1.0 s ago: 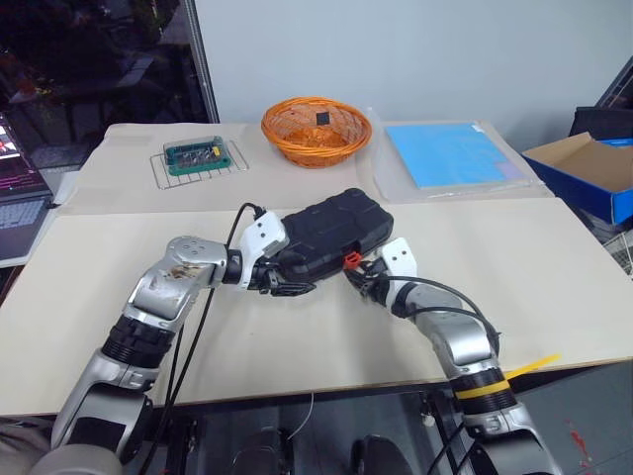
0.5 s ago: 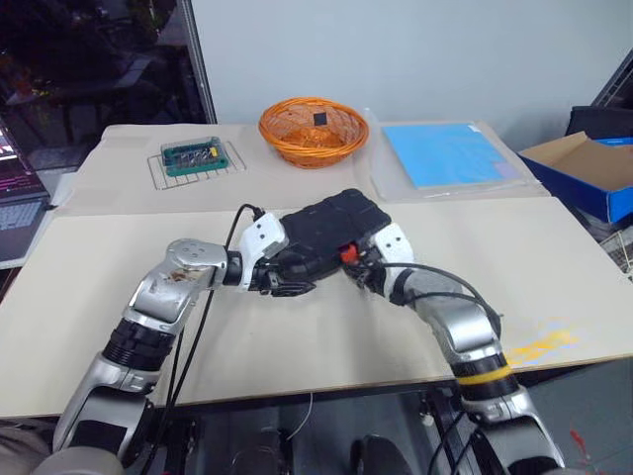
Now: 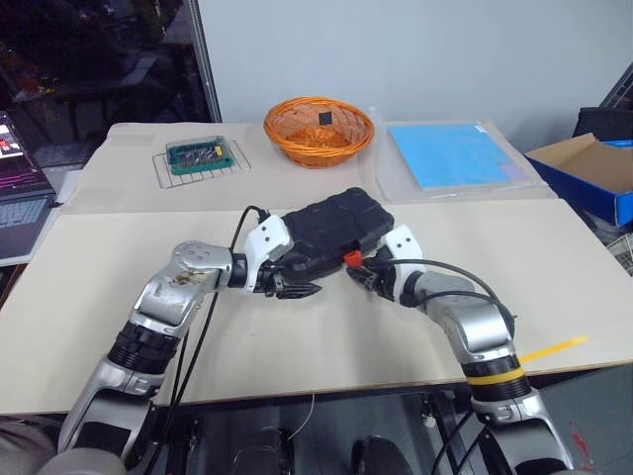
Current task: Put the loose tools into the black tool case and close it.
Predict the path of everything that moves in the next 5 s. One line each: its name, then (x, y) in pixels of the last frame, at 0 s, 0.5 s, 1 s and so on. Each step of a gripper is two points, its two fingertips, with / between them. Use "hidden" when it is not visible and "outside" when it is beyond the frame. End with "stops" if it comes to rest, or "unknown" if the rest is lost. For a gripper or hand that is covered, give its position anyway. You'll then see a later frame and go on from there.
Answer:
black tool case with red latch: (328, 235) (321, 233) (315, 231) (315, 231) (314, 231) (314, 231) (311, 229) (310, 228) stops
right gripper: (346, 269)/(362, 260) (338, 264)/(355, 255) (333, 257)/(355, 244) (330, 260)/(355, 242) (328, 263)/(351, 249) (331, 259)/(347, 252) (336, 265)/(343, 252) (344, 274)/(339, 251) (351, 275)/(339, 244) (343, 261)/(336, 232) (337, 265)/(331, 235)

